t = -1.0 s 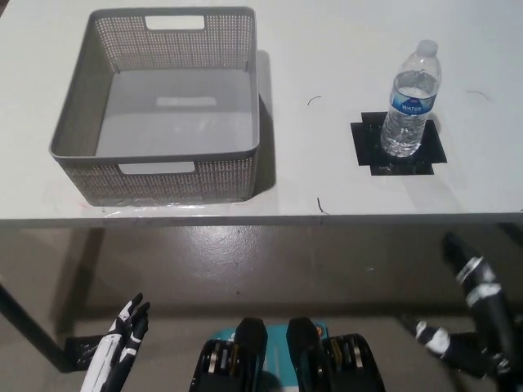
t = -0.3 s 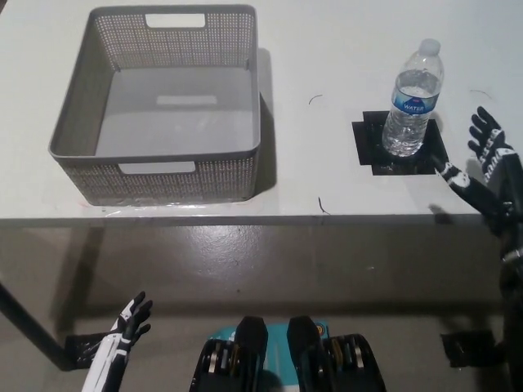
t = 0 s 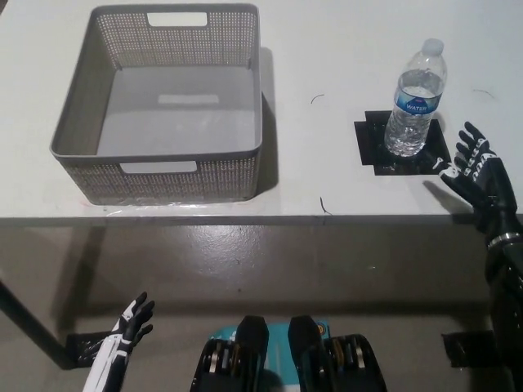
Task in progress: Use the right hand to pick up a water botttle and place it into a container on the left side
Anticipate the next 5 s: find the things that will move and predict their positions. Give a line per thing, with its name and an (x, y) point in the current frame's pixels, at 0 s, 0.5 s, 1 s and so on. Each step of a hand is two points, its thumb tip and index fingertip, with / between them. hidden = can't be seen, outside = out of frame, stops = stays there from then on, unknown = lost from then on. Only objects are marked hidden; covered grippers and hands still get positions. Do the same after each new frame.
clear plastic water bottle: (413, 102) (413, 102) (399, 98) (376, 76) (309, 13) (192, 18) (222, 89) (221, 73) (230, 67) stops
left robot hand: (153, 303)/(145, 294) (155, 301)/(148, 292) (157, 301)/(150, 291) (158, 297)/(151, 288) (164, 289)/(157, 281) (176, 295)/(171, 287) (184, 301)/(183, 295) (186, 322)/(199, 302) (193, 304)/(188, 295) (189, 306)/(183, 297) (173, 290)/(168, 281)
right robot hand: (427, 154)/(467, 124) (413, 135)/(449, 109) (384, 78)/(414, 62) (380, 56)/(375, 41) (320, 0)/(322, 0) (190, 8)/(205, 1) (191, 47)/(208, 9) (161, 47)/(222, 0) (186, 29)/(280, 0) (368, 230)/(439, 169) (409, 310)/(466, 250)

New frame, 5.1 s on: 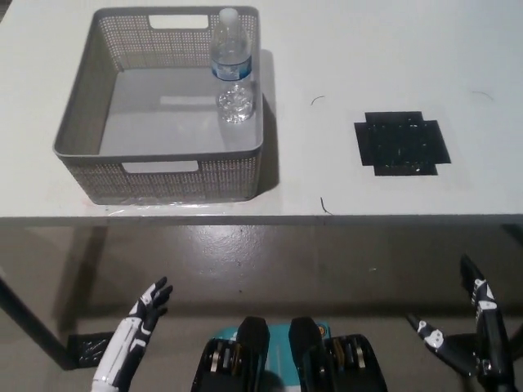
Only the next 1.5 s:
left robot hand: (171, 287)/(165, 278) (167, 284)/(161, 275) (162, 283)/(156, 275) (162, 280)/(155, 272)
right robot hand: (409, 317)/(465, 257) (408, 313)/(458, 256) (406, 305)/(454, 250) (405, 293)/(451, 241)

